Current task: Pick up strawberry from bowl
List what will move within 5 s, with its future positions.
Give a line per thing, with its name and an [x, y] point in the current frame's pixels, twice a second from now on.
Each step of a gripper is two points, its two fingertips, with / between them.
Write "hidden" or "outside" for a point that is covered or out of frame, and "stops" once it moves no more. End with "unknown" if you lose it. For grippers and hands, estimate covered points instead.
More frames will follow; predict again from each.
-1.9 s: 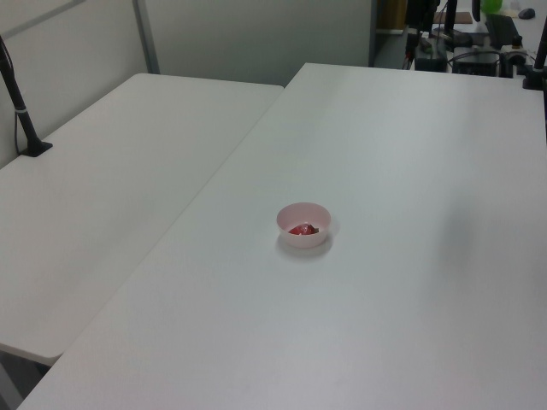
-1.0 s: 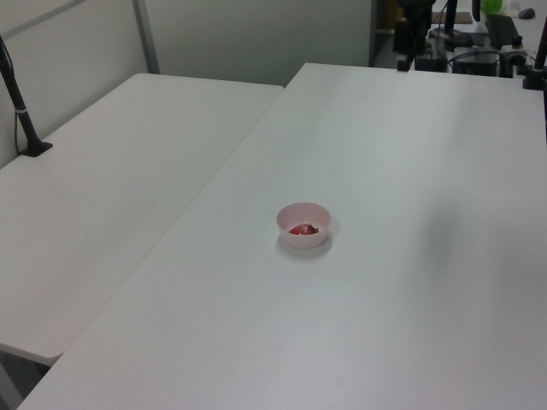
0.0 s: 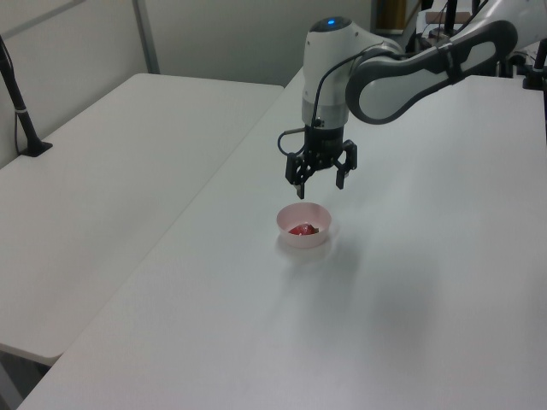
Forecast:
red strawberry: [303, 232] [303, 232] [306, 233] [311, 233] [314, 232] [314, 232] [314, 231] [312, 227] [311, 230] [311, 230] [320, 227]
gripper: [338, 188]/[302, 197] [319, 209]/[292, 213] [321, 217]/[294, 223] [318, 231]/[302, 235] [311, 219]/[297, 222] [322, 217]/[295, 227] [321, 226]/[301, 240] [314, 223]/[302, 232] [308, 212]/[300, 217] [315, 211]/[300, 221] [328, 215]/[308, 231]

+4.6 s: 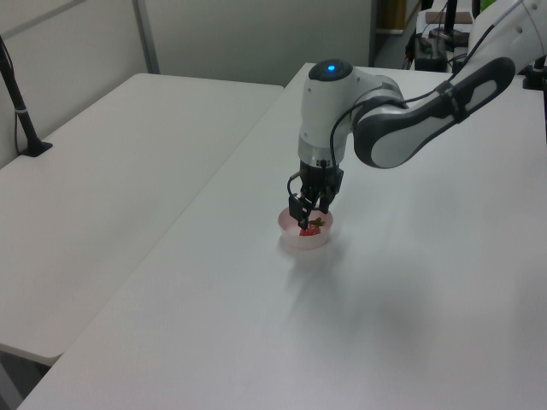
red strawberry: [311, 230] [323, 226] [332, 226] [328, 226] [327, 227] [325, 227] [324, 225] [323, 214] [327, 199] [353, 185] [367, 182]
pink bowl: [305, 226] [315, 221] [323, 222] stops
gripper: [322, 213]/[302, 227] [328, 219]/[310, 235] [320, 227]/[316, 230] [328, 207]/[309, 223] [337, 211]/[315, 229] [335, 224]/[320, 236] [332, 224]/[321, 233] [328, 213]/[317, 222] [333, 196]/[321, 204] [360, 176]/[352, 187] [374, 181]/[368, 190]

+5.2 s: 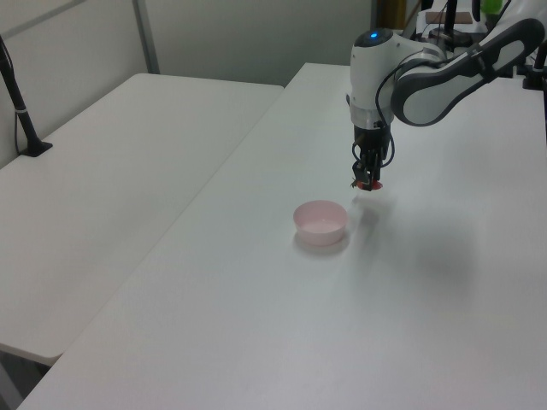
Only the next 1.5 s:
gripper: [375, 181]/[368, 190] [377, 184]/[368, 197] [372, 136]/[351, 155] [397, 68]/[371, 80]

